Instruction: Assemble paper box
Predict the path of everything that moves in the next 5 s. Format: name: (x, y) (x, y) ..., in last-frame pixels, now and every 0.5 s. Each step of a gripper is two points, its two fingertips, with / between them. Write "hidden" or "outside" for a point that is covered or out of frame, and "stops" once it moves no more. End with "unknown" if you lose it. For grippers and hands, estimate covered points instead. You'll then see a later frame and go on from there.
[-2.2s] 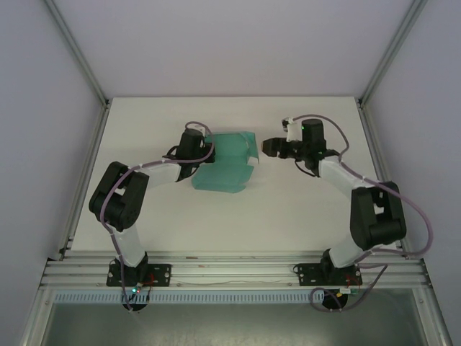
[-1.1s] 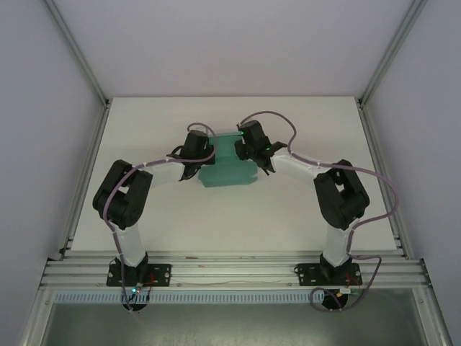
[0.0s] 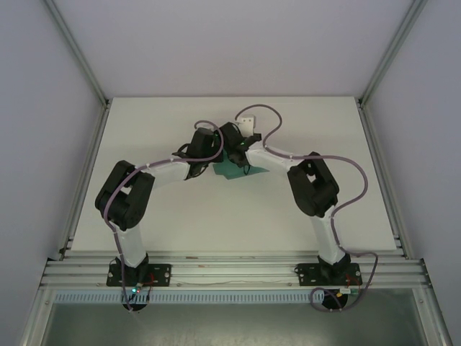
green paper box: (240, 154) (239, 154) (238, 154) (238, 155) (231, 150) (224, 180) (226, 183) (227, 182) (223, 185) stops
robot's left gripper: (222, 148)/(223, 148) (222, 150)/(222, 150) (224, 145)/(225, 145) (224, 148)/(225, 148) (222, 137)/(223, 137) (231, 160)/(231, 161) (233, 167)/(233, 168) (235, 157)/(235, 173) (238, 148)/(237, 173) (205, 102)/(226, 122) (156, 139)/(180, 135)
robot's right gripper: (251, 137)/(252, 137) (250, 142)/(251, 142) (255, 135)/(255, 135) (252, 142)/(261, 141) (250, 129)/(274, 126) (282, 146)/(306, 151) (285, 151)/(309, 156) (287, 153)/(311, 158) (282, 155)/(305, 158) (257, 157)/(274, 148) (227, 177)/(232, 164)

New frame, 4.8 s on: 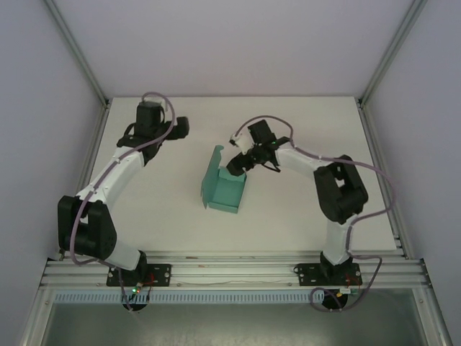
green paper box: (223, 184) (223, 183) (218, 169) (216, 159) (222, 155) (233, 152) (236, 158) stops
robot's left gripper: (162, 122)/(188, 122) (157, 139)/(181, 135) (161, 142)/(184, 138) (159, 141)/(183, 138) (159, 141)/(183, 138) (158, 142)/(182, 139) (174, 142)/(196, 143) (185, 135)/(205, 140) (206, 135)/(218, 147) (209, 139)/(215, 148) (215, 145)/(217, 149)
robot's right gripper: (227, 169)/(236, 155) (231, 176)/(233, 170) (231, 170)/(232, 169) (234, 165)/(235, 164) (241, 167)/(242, 165) (250, 168)/(251, 168) (245, 175)/(257, 171) (241, 159)/(265, 153) (246, 138)/(261, 124) (252, 140)/(255, 135) (254, 146)/(255, 142)

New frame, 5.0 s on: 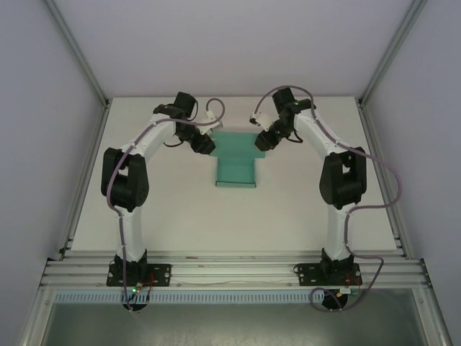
green paper box: (237, 158) (237, 153) (237, 145) (238, 144) (238, 144) (236, 146) (233, 150) (230, 155) (228, 157) stops
robot's left gripper: (215, 145)/(217, 149) (219, 144)/(219, 144) (222, 134)/(222, 134) (226, 128)/(226, 128) (230, 134)/(230, 134) (227, 142)/(228, 142) (221, 150)/(229, 150) (207, 149)/(230, 154) (198, 121)/(219, 117) (213, 143)/(226, 139) (214, 150)/(224, 147)
robot's right gripper: (253, 146)/(255, 142) (256, 143)/(256, 143) (251, 130)/(253, 130) (251, 124)/(252, 124) (253, 131)/(253, 131) (252, 138)/(252, 138) (246, 143)/(247, 143) (244, 145)/(245, 145) (244, 147)/(244, 147) (242, 149)/(244, 149) (239, 166)/(248, 160)

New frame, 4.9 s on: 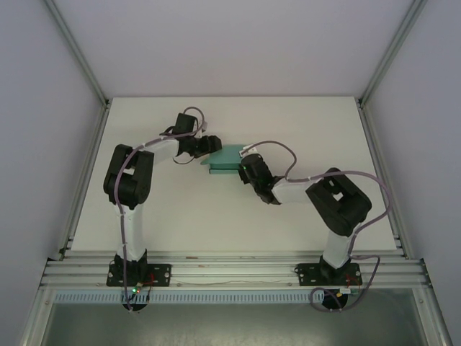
green paper box: (227, 159) (226, 162) (226, 165) (227, 168) (231, 170) (228, 171) (225, 169) (230, 162) (243, 156) stops
robot's left gripper: (214, 150)/(224, 147) (213, 152)/(222, 150) (213, 154)/(222, 152) (212, 156)/(221, 154) (215, 159)/(219, 157) (213, 158)/(214, 157) (212, 157)/(214, 156) (205, 136)/(218, 137) (234, 148)/(237, 174) (229, 146)/(229, 170) (229, 148)/(230, 162)
robot's right gripper: (240, 165)/(246, 161) (235, 177)/(249, 164) (231, 153)/(250, 146) (236, 164)/(252, 161) (246, 159)/(262, 162) (238, 160)/(250, 166) (233, 159)/(238, 164) (238, 153)/(242, 158) (250, 146)/(252, 155) stops

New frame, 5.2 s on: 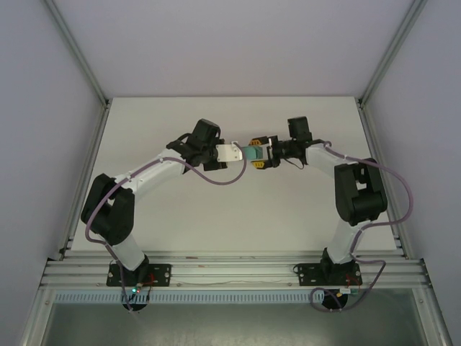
green paper box: (241, 154) (237, 159) (235, 168) (234, 174) (234, 174) (235, 173) (236, 172) (235, 173) (231, 175) stops
robot's left gripper: (229, 149)/(230, 162) (225, 155)/(224, 166) (226, 167)/(224, 177) (227, 168)/(225, 178) (227, 168)/(226, 178) (228, 168)/(228, 177) (230, 166)/(229, 176) (230, 164)/(230, 181) (223, 146)/(233, 168) (207, 161)/(216, 168) (211, 164)/(211, 164)
robot's right gripper: (247, 147)/(250, 161) (278, 133)/(294, 148) (269, 156)/(289, 147) (249, 165)/(254, 160) (251, 163)/(251, 163) (250, 160)/(250, 160) (251, 159)/(251, 159) (251, 161)/(251, 161) (246, 163)/(246, 163) stops

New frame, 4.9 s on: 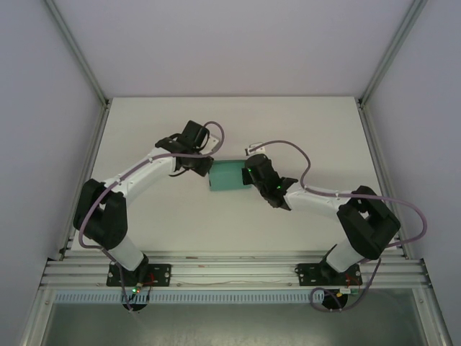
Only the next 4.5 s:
green paper box: (230, 175) (228, 177) (227, 180) (227, 182) (229, 182) (231, 186) (233, 194) (235, 203) (236, 199) (237, 191)
robot's left gripper: (210, 164)/(212, 165) (211, 166)/(211, 166) (210, 171)/(210, 171) (212, 172)/(212, 172) (213, 175)/(213, 175) (216, 175)/(216, 175) (214, 202)/(214, 202) (220, 189)/(220, 189) (220, 176)/(220, 176) (216, 177)/(216, 177)
robot's right gripper: (245, 164)/(245, 164) (244, 167)/(244, 167) (243, 171)/(243, 171) (244, 171)/(244, 171) (246, 172)/(246, 172) (246, 173)/(249, 172) (240, 175)/(255, 168) (248, 169)/(266, 164) (259, 155)/(277, 152) (253, 159)/(268, 155)

